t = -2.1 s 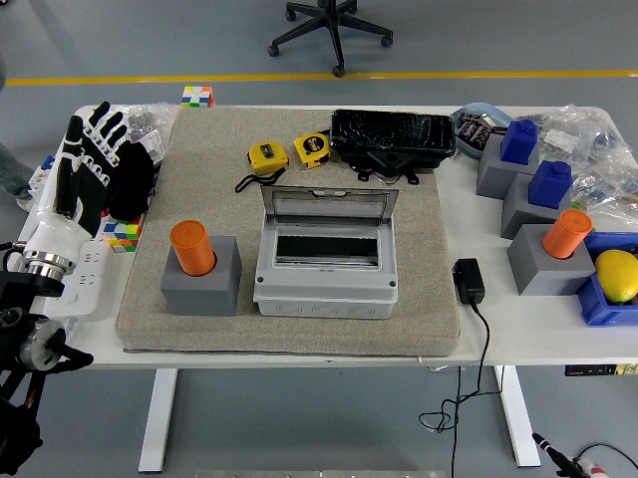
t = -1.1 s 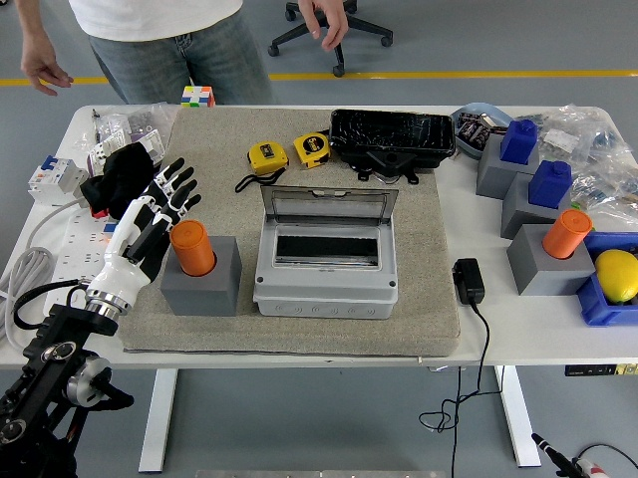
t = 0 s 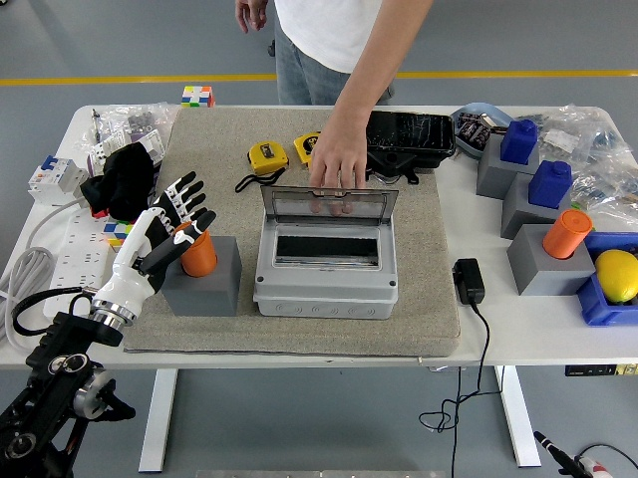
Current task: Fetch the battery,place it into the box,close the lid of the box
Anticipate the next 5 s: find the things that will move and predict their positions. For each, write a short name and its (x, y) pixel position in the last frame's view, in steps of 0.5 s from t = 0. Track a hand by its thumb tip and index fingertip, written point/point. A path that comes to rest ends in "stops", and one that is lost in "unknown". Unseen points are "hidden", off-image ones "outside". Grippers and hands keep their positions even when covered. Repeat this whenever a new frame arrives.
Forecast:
left robot hand: (213, 213)/(193, 173) (209, 211)/(195, 175) (203, 218)/(189, 184) (211, 223)/(199, 190) (219, 224)/(204, 188) (231, 231)/(208, 186) (243, 244)/(213, 188) (246, 245)/(219, 191) (244, 247)/(220, 201) (242, 246)/(221, 213) (242, 248)/(220, 225)
human hand on the left: (255, 26)/(246, 32) (270, 37)/(269, 45) (256, 42)/(254, 51) stops

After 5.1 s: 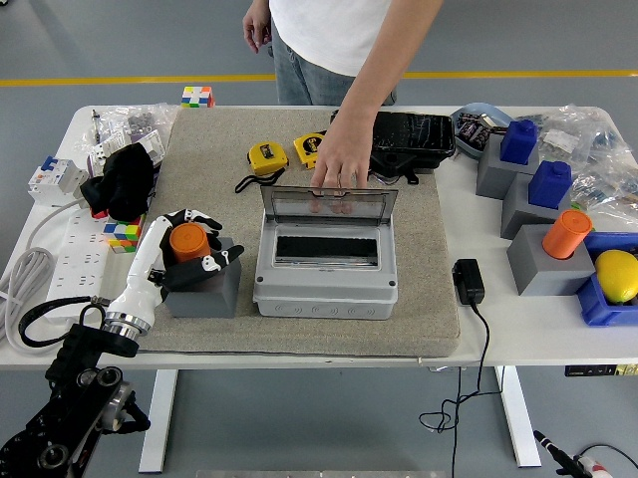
orange cylindrical battery: (193, 253) (194, 253) (193, 254) (191, 255) (189, 255) (187, 253) (185, 249) (183, 240) (180, 212) (234, 200) (302, 262)
left robot hand: (242, 248)/(220, 227) (245, 244)/(222, 224) (244, 244)/(219, 229) (241, 245)/(213, 235) (238, 242)/(208, 238) (235, 234)/(206, 236) (233, 224)/(206, 229) (232, 215)/(204, 218) (242, 199)/(210, 195) (303, 228)/(276, 204) (350, 298)/(339, 265)

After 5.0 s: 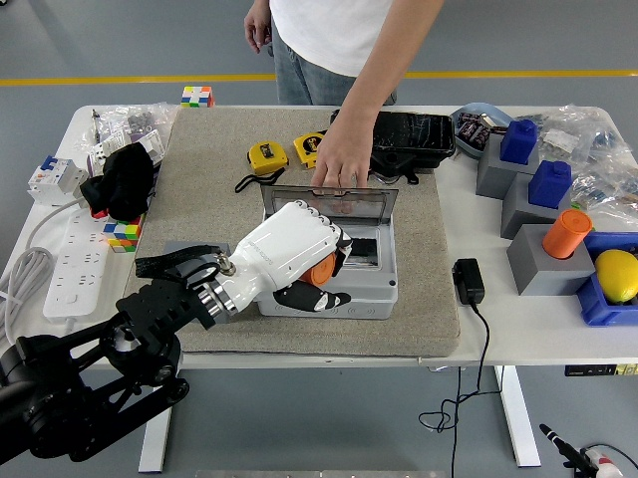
orange cylindrical battery: (302, 262) (315, 259) (333, 246) (336, 239) (332, 234) (332, 237) (333, 239) (334, 240) (337, 243) stops
left robot hand: (350, 298)/(339, 265) (361, 294)/(351, 261) (382, 281)/(372, 244) (385, 275)/(374, 237) (381, 267)/(369, 232) (384, 268)/(368, 235) (397, 267)/(369, 237) (406, 268)/(370, 237) (409, 273)/(374, 240) (411, 278)/(388, 236) (419, 272)/(411, 203)

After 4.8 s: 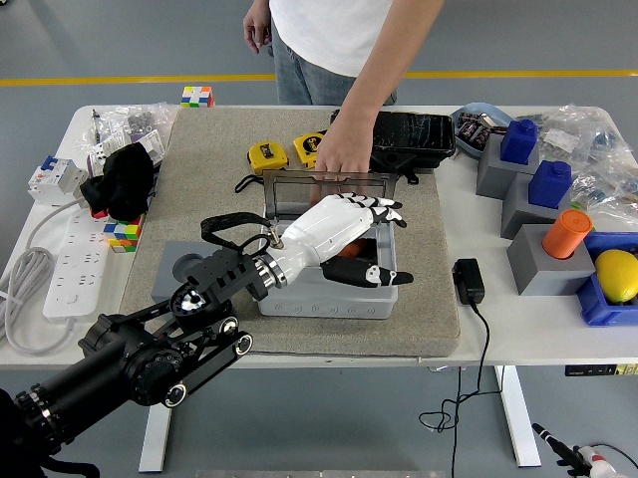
tinted transparent box lid: (329, 195) (328, 199) (329, 204) (329, 204) (329, 211) (328, 227) (327, 241) stops
left robot hand: (413, 278)/(406, 225) (428, 263)/(419, 170) (442, 225)/(445, 118) (394, 222)/(379, 168) (381, 239)/(360, 201) (385, 259)/(366, 223) (359, 231)/(347, 198) (291, 135)/(300, 104) (121, 65)/(164, 45) (17, 83)/(53, 76) (45, 107)/(59, 94)
right robot hand: (533, 424)/(557, 463) (533, 424)/(557, 462) (532, 423)/(556, 462) (533, 425)/(557, 464) (534, 423)/(557, 462) (536, 422)/(560, 460) (535, 422)/(559, 460) (532, 424)/(556, 462) (532, 424)/(555, 463) (533, 422)/(555, 462) (535, 411)/(557, 449)
human hand on the right: (320, 180)/(315, 204) (319, 181)/(315, 206) (319, 182)/(316, 207) (320, 182)/(317, 207) (321, 180)/(318, 204) (322, 179)/(317, 201) (274, 150)/(268, 169) (157, 79)/(150, 90) outside outside outside

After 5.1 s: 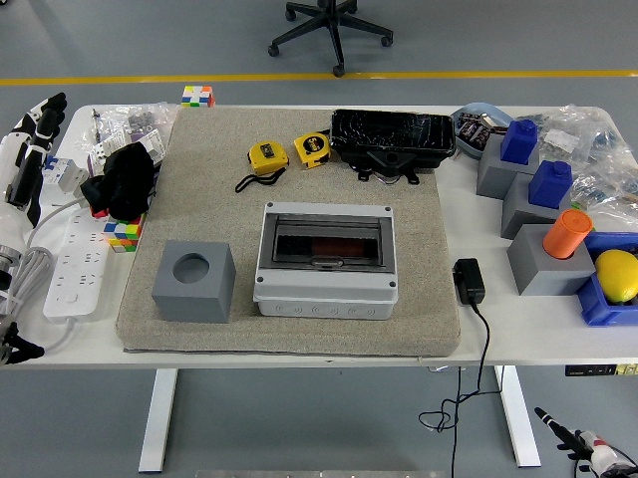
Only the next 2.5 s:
left robot hand: (53, 110)/(63, 95) (89, 133)/(102, 121) (106, 140)/(122, 131) (108, 137)/(124, 128) (104, 137)/(124, 127) (100, 132)/(122, 122)
right robot hand: (535, 408)/(557, 446) (541, 426)/(563, 465) (540, 435)/(563, 474) (537, 428)/(559, 468) (536, 427)/(558, 467) (535, 421)/(556, 460)

